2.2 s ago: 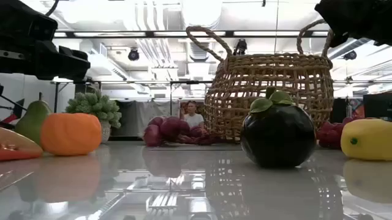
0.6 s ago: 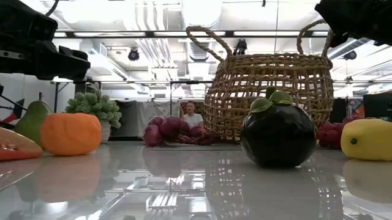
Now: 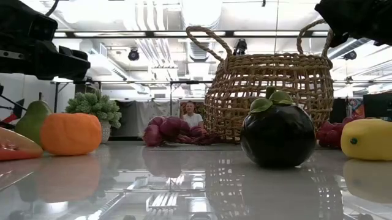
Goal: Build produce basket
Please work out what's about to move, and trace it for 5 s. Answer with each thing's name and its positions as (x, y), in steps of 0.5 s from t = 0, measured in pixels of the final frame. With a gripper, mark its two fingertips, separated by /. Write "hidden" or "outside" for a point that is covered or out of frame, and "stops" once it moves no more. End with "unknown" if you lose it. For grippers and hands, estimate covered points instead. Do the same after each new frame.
robot's left gripper: (86, 74)/(86, 74) (86, 74)/(86, 74) (86, 74)/(86, 74) (90, 70)/(90, 70) (99, 72)/(99, 72) outside outside outside stops
robot's right gripper: (307, 25)/(305, 27) (307, 24)/(305, 27) (307, 24)/(305, 27) (307, 24)/(305, 26) (305, 24)/(303, 28) (306, 19)/(304, 22) outside outside outside outside outside

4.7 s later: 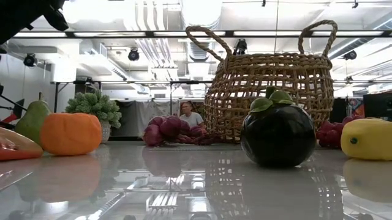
bunch of red onions: (178, 131) (178, 131) (178, 131) (178, 131) (178, 131) (178, 131) (178, 131) (174, 131) (175, 103) (179, 57) (183, 11)
robot's right gripper: outside outside (130, 17)/(130, 17) (129, 84)/(129, 84) (150, 114)/(154, 106) (160, 122)/(166, 111) (165, 140)/(172, 129) (166, 137)/(169, 132) (159, 101)/(164, 98) (158, 13)/(165, 17) outside

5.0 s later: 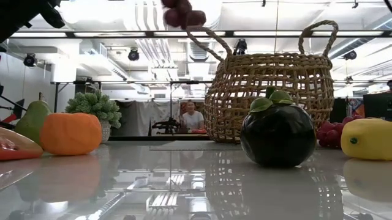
bunch of red onions: (183, 11) (219, 18) (248, 28) (263, 40) (273, 53) (275, 68) (268, 81) (261, 95) (260, 98) stops
robot's right gripper: outside outside outside outside (263, 15)/(270, 19) (267, 52)/(275, 53) (243, 65)/(253, 66) (237, 66)/(251, 69) (235, 42)/(249, 50) outside/(233, 6) outside

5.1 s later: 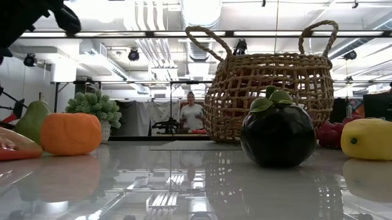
orange: (71, 134) (71, 134) (71, 134) (71, 134) (71, 134) (71, 134) (85, 124) (102, 109) hidden hidden hidden
robot's left gripper: outside outside (144, 19)/(144, 19) (96, 53)/(95, 51) (84, 98)/(67, 90) (74, 127)/(47, 128) (77, 128)/(57, 131) (133, 58)/(127, 55) outside outside outside

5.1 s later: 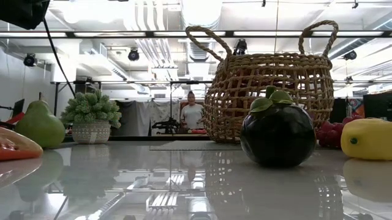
orange: hidden hidden hidden hidden hidden hidden (254, 15) (272, 66) (276, 89) (276, 105) hidden
robot's left gripper: outside outside outside outside outside outside outside outside outside outside (175, 46)/(182, 28)
robot's right gripper: outside outside outside outside outside outside (245, 16)/(254, 24) (262, 69)/(271, 73) (258, 90)/(267, 95) (253, 63)/(262, 73) (245, 10)/(248, 25)

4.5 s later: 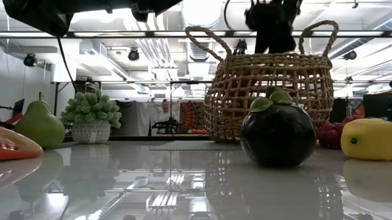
green pear: (39, 125) (39, 125) (39, 125) (39, 125) (39, 125) (39, 125) (72, 98) (113, 64) (154, 31) (202, 1) (243, 7)
robot's left gripper: outside (175, 46)/(182, 28) (121, 89)/(130, 70) (60, 102)/(75, 101) (45, 78)/(55, 83) (34, 106)/(51, 110) (41, 117)/(53, 121) (82, 93)/(89, 90) (160, 22)/(159, 13) outside outside
robot's right gripper: (253, 63)/(262, 73) (245, 10)/(248, 25) (252, 4)/(253, 19) (252, 9)/(252, 23) (251, 15)/(251, 28) (252, 18)/(252, 31) (252, 19)/(252, 31) (262, 6)/(256, 19) (279, 8)/(268, 21) outside outside

